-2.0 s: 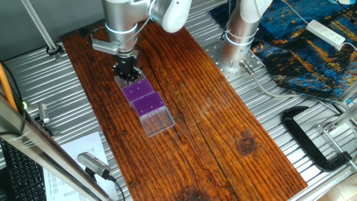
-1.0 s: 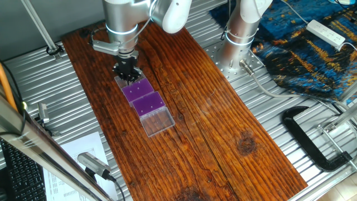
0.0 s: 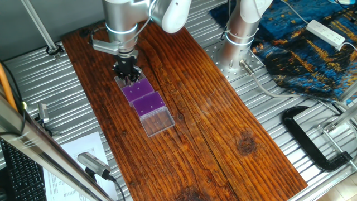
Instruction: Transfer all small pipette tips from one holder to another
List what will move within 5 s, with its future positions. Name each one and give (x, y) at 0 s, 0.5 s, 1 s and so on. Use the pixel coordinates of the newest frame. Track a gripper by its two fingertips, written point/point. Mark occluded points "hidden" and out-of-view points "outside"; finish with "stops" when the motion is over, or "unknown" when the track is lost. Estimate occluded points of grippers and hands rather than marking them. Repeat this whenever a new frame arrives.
gripper: (131, 84)/(126, 83) (132, 87)/(128, 85) (138, 95)/(138, 95) (146, 103)/(146, 103) (150, 103)/(150, 103) (152, 105)/(149, 102) (151, 104)/(151, 104) (151, 107)/(149, 105) stops

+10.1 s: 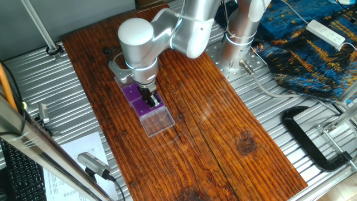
small clear pipette tip: (152, 107) (150, 105) (147, 101) (142, 97) (136, 92) (137, 92) (139, 91) (140, 91) (142, 90) stops
gripper: (151, 107)/(150, 106) (150, 104)/(149, 104) (148, 99)/(148, 99) (139, 93)/(139, 93) (134, 90)/(134, 90) (137, 90)/(136, 90) (138, 90)/(137, 90) (139, 89)/(139, 89) (142, 89)/(141, 89) stops

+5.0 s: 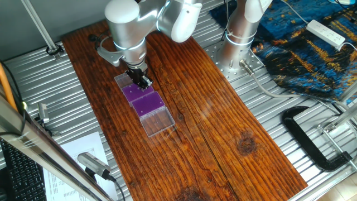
gripper: (142, 89)/(142, 89) (141, 89)/(141, 89) (141, 90)/(141, 90) (142, 91)/(142, 90) (143, 92)/(140, 89) (142, 96)/(138, 93) (148, 101)/(145, 99) (154, 101)/(151, 98) stops

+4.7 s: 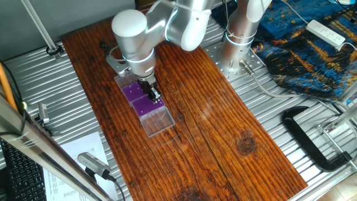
gripper: (154, 101)/(151, 99) (154, 101)/(151, 98) (154, 101)/(151, 98) (154, 102)/(151, 99) (154, 101)/(151, 98) (153, 100)/(153, 99) (153, 100)/(153, 100) (154, 100)/(154, 100) (158, 102)/(158, 102) (159, 102)/(159, 102) (162, 103)/(159, 100)

